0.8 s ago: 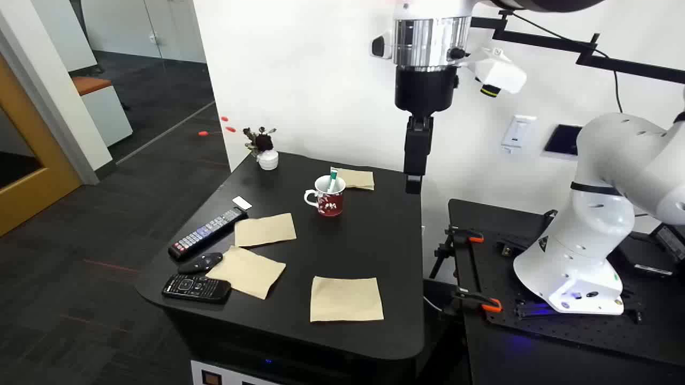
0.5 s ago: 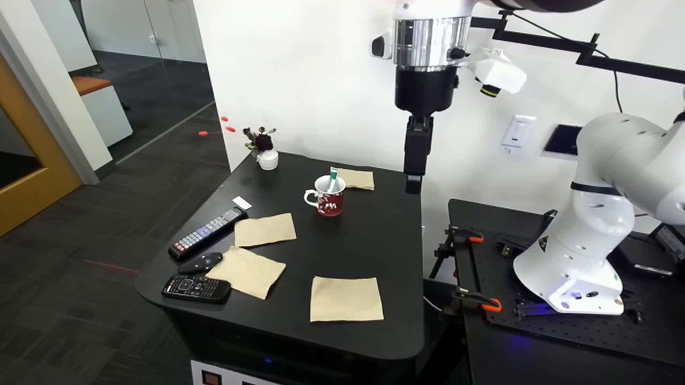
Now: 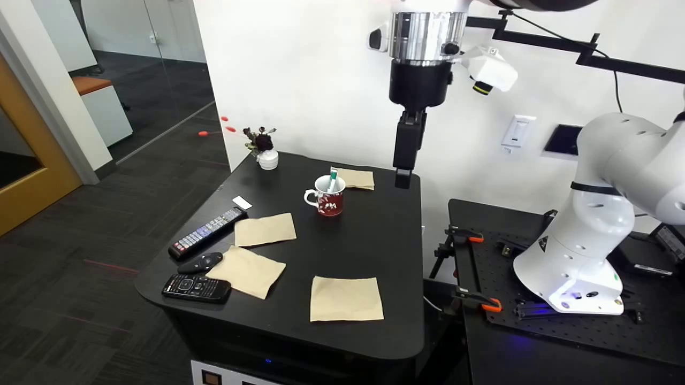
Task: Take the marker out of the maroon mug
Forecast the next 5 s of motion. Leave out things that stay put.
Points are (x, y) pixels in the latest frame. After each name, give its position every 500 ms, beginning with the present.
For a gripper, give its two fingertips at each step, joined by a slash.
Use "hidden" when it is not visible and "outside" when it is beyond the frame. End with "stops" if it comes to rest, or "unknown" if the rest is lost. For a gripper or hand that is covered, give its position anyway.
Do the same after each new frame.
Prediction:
gripper: (407, 160)/(401, 186) (378, 141)/(355, 157) (366, 131)/(332, 137) (362, 128)/(326, 128) (361, 131)/(327, 126) (358, 138)/(326, 130) (355, 141)/(324, 133) (359, 147)/(330, 139) (357, 157)/(330, 150) (355, 166)/(329, 160) (352, 172)/(327, 167)

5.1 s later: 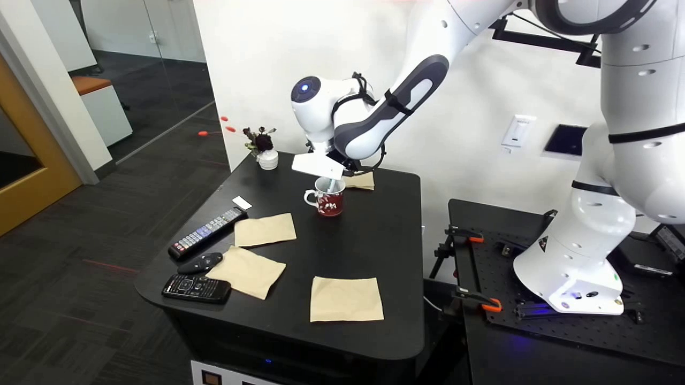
teal and white marker: (330, 190) (330, 191) (331, 191) (327, 186) (324, 180) (324, 172) (327, 175) (330, 195) (328, 216) (322, 233) (316, 249)
gripper: (351, 173)/(326, 168) (349, 177)/(327, 172) (340, 175)/(332, 173) (337, 173)/(331, 172) (330, 160)/(324, 158) (332, 145)/(325, 143) (336, 154)/(329, 152) (344, 174)/(336, 171) (340, 194)/(333, 192) (335, 213)/(327, 210) (332, 229)/(325, 225)

